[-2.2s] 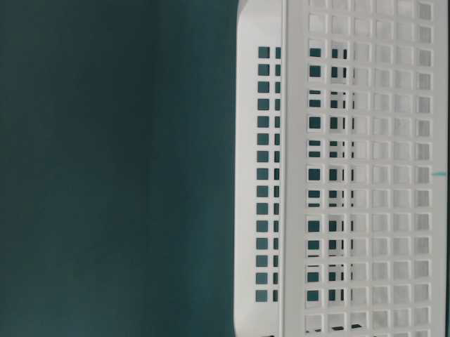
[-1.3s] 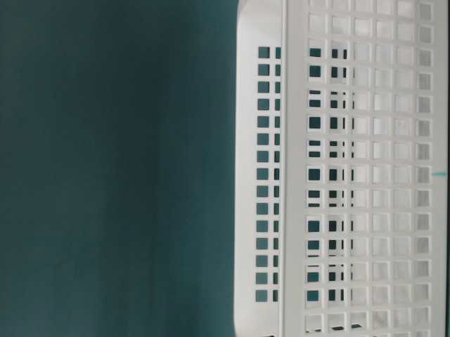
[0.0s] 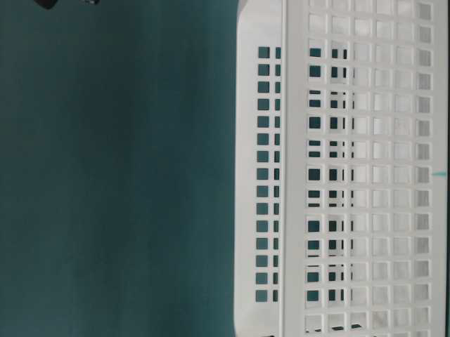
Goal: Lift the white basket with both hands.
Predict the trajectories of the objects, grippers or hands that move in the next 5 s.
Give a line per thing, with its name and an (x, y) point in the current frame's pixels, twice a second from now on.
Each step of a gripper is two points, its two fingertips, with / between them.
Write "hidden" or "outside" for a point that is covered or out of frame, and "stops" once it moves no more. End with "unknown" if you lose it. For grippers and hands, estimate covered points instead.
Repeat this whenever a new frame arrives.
white plastic basket: (342, 170) (342, 170) (342, 170) (342, 170) (341, 170) (340, 169) (305, 169) (166, 170) (65, 170) (0, 170) hidden
right gripper: outside (215, 6)/(208, 0) (292, 26)/(291, 0) (334, 40)/(337, 0) (339, 39)/(341, 1) (340, 26)/(341, 3) (311, 16)/(311, 6) (187, 17)/(187, 7) outside outside outside
left gripper: outside outside (266, 331)/(268, 336) (326, 311)/(335, 336) (328, 298)/(339, 336) (335, 314)/(340, 336) (309, 327)/(309, 335) (179, 334)/(180, 336) outside outside outside

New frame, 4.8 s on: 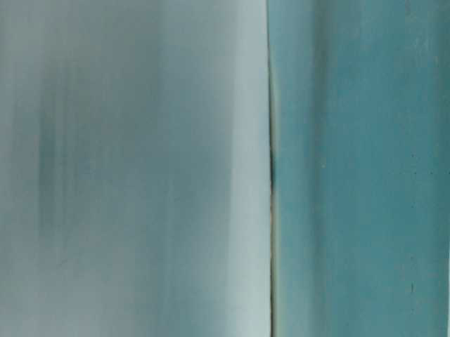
white plastic basket: hidden hidden (0, 171) (42, 174) (155, 176) (230, 177) (285, 178) (326, 173) (342, 171) stops
right gripper: outside outside outside (59, 17)/(59, 7) (168, 19)/(168, 9) (239, 21)/(239, 11) (291, 19)/(291, 9) (333, 14)/(333, 5) (351, 15)/(352, 6) (350, 18)/(350, 7) (348, 22)/(349, 0)
left gripper: outside outside outside outside outside (229, 336)/(229, 336) (277, 336)/(277, 336) (317, 335)/(317, 336) (328, 333)/(328, 336) (326, 330)/(327, 336) (325, 316)/(333, 336)

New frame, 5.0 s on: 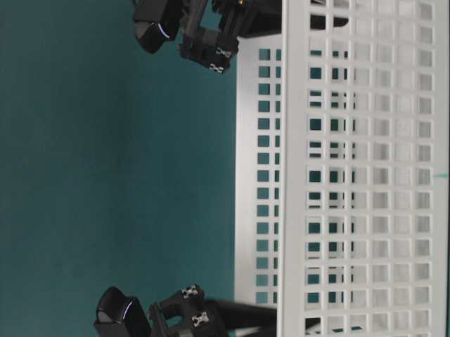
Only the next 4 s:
right gripper: (348, 22)/(349, 0) (340, 38)/(343, 0) (275, 35)/(277, 0) (157, 44)/(178, 7) (35, 62)/(98, 38) (0, 56)/(56, 48) outside outside outside

